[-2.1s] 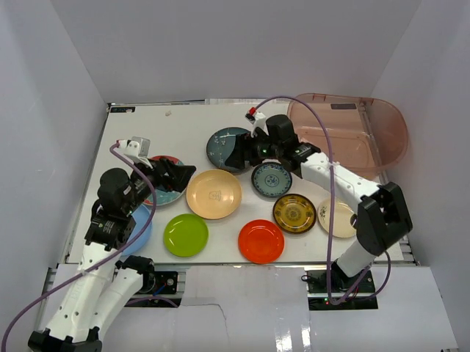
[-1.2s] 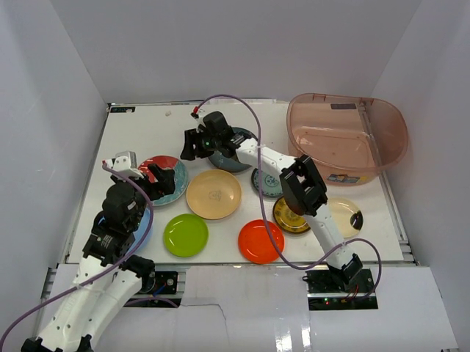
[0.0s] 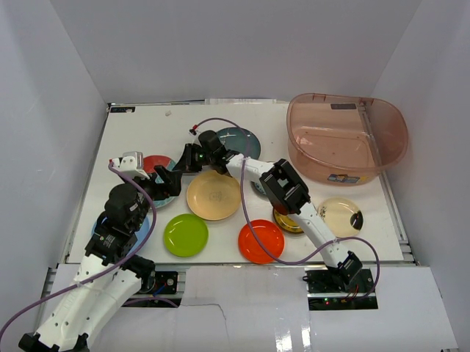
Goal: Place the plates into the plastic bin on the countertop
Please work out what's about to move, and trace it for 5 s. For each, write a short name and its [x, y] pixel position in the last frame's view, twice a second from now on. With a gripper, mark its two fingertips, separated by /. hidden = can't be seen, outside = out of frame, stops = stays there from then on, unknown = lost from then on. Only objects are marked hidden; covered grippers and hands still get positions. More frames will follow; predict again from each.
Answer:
red and teal floral plate: [154, 181] [209, 114] [305, 127] [332, 140] [325, 145] [325, 150] stops
large dark teal plate: [233, 150] [233, 150] [233, 150] [233, 150] [233, 150] [235, 150] [225, 145] [217, 124] [225, 152] [230, 148] [278, 130]
robot's left gripper: [157, 172]/[180, 170] [171, 168]/[192, 167] [199, 167]/[217, 164] [205, 150]/[219, 141] [204, 153]/[217, 146] [213, 151]/[215, 149] [203, 144]/[203, 144] [192, 128]/[192, 128] [198, 154]/[198, 154] [197, 153]/[197, 153] [204, 167]/[216, 172]
robot's right gripper: [174, 169]/[174, 169] [236, 107]/[236, 108] [361, 117]/[362, 117] [353, 146]/[353, 147] [335, 134]/[351, 146] [337, 119]/[356, 128] [276, 139]/[294, 139] [248, 133]/[264, 132] [248, 137]/[248, 137] [244, 142]/[244, 142] [305, 118]/[306, 118]

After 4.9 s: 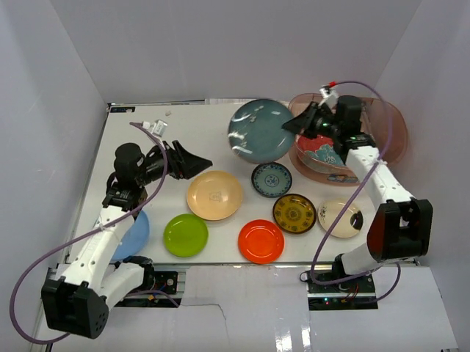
large dark teal plate: [262, 131] [341, 128] [329, 146] [336, 149] stops
light blue plate: [120, 232] [120, 232] [120, 232] [120, 232] [120, 232] [120, 232] [120, 232] [120, 234] [121, 242] [182, 182] [302, 110]
robot's left gripper: [200, 160]/[211, 162] [198, 185]/[213, 196] [197, 185]/[213, 195] [189, 169]/[208, 176] [179, 173]/[201, 174] [171, 182]/[192, 177] [128, 142]/[151, 140] [142, 153]/[163, 152] [138, 156]/[162, 154] [128, 153]/[153, 151] [174, 180]/[196, 176]
robot's right gripper: [284, 124]/[284, 125] [358, 134]/[359, 135] [337, 136]/[350, 150] [351, 131]/[369, 143] [322, 132]/[340, 140] [223, 171]/[228, 169] [142, 203]/[156, 192] [137, 221]/[147, 212] [137, 220]/[138, 220] [189, 143]/[189, 143] [348, 122]/[348, 122]

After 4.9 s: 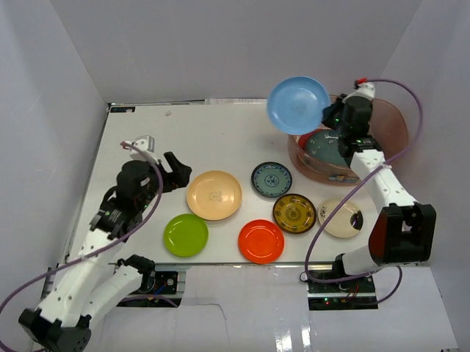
light blue plate: [298, 106] [311, 122] [323, 139] [330, 147] [330, 147] [330, 147] hidden hidden hidden hidden hidden
pale orange plate: [214, 195] [216, 190] [218, 186] [220, 176] [227, 167] [291, 128] [320, 142] [330, 147] stops
yellow patterned plate with brown rim: [295, 213] [295, 213] [295, 213] [295, 213] [295, 213] [295, 213] [295, 213] [295, 213] [295, 213] [291, 212] [293, 194]
bright red-orange plate: [261, 241] [261, 241] [261, 241] [261, 241] [261, 241] [261, 241] [261, 241] [261, 244] [258, 237] [255, 219] [259, 173]
robot's left gripper: [167, 172]/[189, 167] [180, 184]/[201, 178] [188, 187]/[195, 185] [192, 177]/[192, 177] [193, 175]/[201, 173] [218, 199]/[233, 199] [234, 229]/[251, 235] [240, 233]/[248, 237] [242, 229]/[242, 229] [237, 211]/[237, 211] [237, 169]/[237, 169]
robot's right gripper: [323, 110]/[323, 110] [347, 135]/[359, 142] [299, 141]/[312, 143] [247, 175]/[263, 171] [247, 164]/[247, 164] [351, 121]/[352, 122] [347, 126]/[364, 139] [310, 183]/[323, 186] [305, 215]/[318, 220] [304, 220]/[309, 223] [312, 201]/[312, 201]

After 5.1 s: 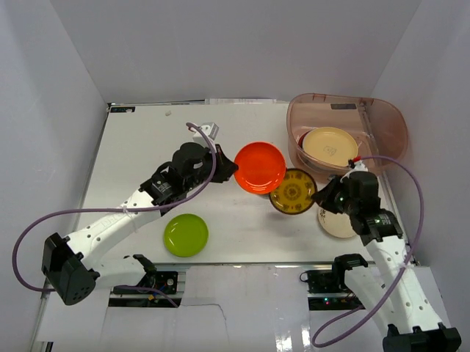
yellow patterned plate with brown rim: [293, 191] [323, 132] [327, 142] [328, 144] [326, 145] hidden hidden hidden hidden hidden hidden
bright red-orange plate: [259, 168] [266, 134] [294, 123] [325, 127] [327, 140] [325, 145] stops
cream plate with black patch: [340, 218] [340, 218] [340, 218] [340, 218] [340, 218] [340, 218] [340, 218] [341, 221] [310, 204] [321, 132] [323, 138]
small blue patterned plate: [269, 178] [269, 178] [269, 178] [269, 178] [269, 178] [269, 178] [269, 178] [270, 178] [263, 180] [253, 187] [261, 167]
robot's left gripper: [237, 166]/[237, 166] [239, 136]/[239, 136] [273, 119]/[273, 119] [306, 117]/[306, 117] [311, 126]/[329, 128] [250, 131]/[269, 132] [242, 173]/[259, 172] [252, 169]/[258, 169] [244, 172]/[244, 172] [233, 181]/[233, 181] [239, 164]/[239, 164]
robot's right gripper: [313, 196]/[313, 196] [340, 137]/[340, 137] [341, 136]/[355, 145] [358, 113]/[368, 119] [330, 130]/[341, 134] [295, 192]/[308, 193] [310, 211]/[324, 215] [321, 214]/[323, 214] [280, 204]/[280, 204] [296, 121]/[296, 121] [307, 137]/[321, 136]

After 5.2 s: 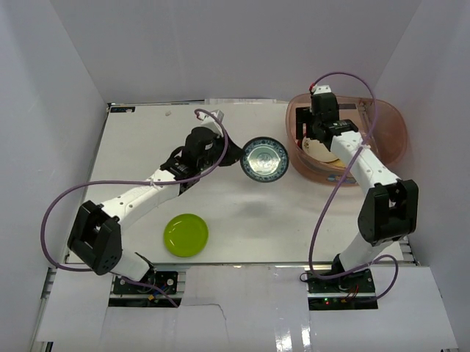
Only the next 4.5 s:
small blue patterned plate: [264, 159] [321, 123] [317, 144] [324, 144] stops
lime green plate: [186, 235] [186, 235] [186, 235] [186, 235] [186, 235] [195, 225] [312, 103] [324, 142] stops
robot's left gripper: [244, 152]/[244, 152] [300, 113]/[300, 113] [299, 122]/[314, 122] [268, 104]/[292, 109] [176, 166]/[202, 168] [168, 177]/[193, 178] [174, 178]/[199, 181] [180, 181]/[205, 185] [191, 178]/[214, 184] [188, 169]/[211, 174]
robot's right gripper: [303, 132]/[326, 130] [334, 114]/[334, 114] [313, 147]/[313, 147] [263, 182]/[273, 180] [208, 231]/[219, 227] [204, 220]/[204, 220] [336, 112]/[336, 112] [337, 139]/[346, 147] [306, 144]/[323, 148] [305, 169]/[323, 163]

